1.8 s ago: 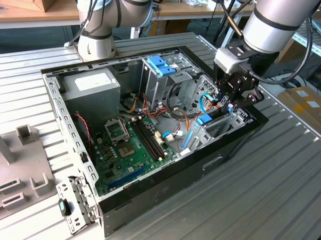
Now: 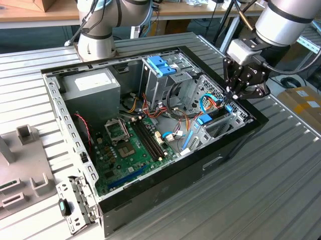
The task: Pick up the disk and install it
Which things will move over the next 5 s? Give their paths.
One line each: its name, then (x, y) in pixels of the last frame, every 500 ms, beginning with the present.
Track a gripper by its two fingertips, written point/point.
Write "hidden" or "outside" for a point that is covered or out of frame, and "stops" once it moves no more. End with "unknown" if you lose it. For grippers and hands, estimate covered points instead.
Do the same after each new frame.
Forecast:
black two-finger gripper: (223, 102)/(225, 104) (226, 100)/(228, 101) (227, 100)/(228, 101) (227, 100)/(228, 101) (226, 99)/(229, 102) (224, 95)/(233, 106) (223, 95)/(232, 106) (220, 95)/(230, 106) (218, 95)/(227, 106) (216, 95)/(225, 107) (214, 96)/(223, 107)

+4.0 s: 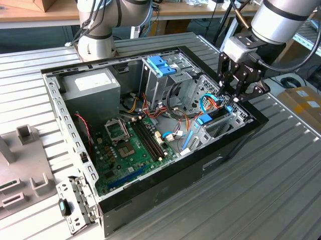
black two-finger gripper: (218, 95)/(227, 106) (216, 95)/(225, 107) (214, 96)/(223, 107) (213, 96)/(222, 108) (213, 97)/(222, 108) (213, 97)/(222, 108) (215, 99)/(219, 105) (216, 101)/(218, 104) (216, 103)/(218, 105) stops

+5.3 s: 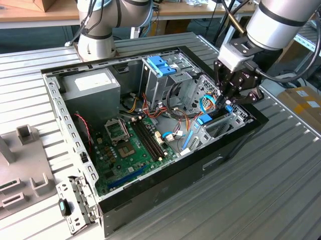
black two-finger gripper: (216, 106)/(218, 108) (215, 106)/(217, 109) (215, 107)/(217, 109) (214, 107)/(216, 110) (214, 108)/(216, 110) (214, 109)/(216, 111) (213, 109)/(215, 111) (213, 109)/(215, 112) (212, 110)/(215, 113) stops

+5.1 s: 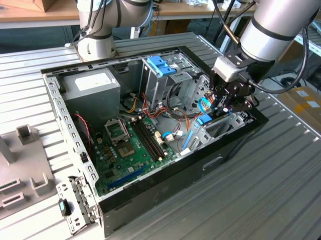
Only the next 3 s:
black two-finger gripper: (210, 109)/(215, 116) (213, 105)/(218, 112) (216, 103)/(220, 109) (218, 103)/(220, 105) (221, 102)/(223, 104) (224, 102)/(225, 104) (226, 101)/(227, 103)

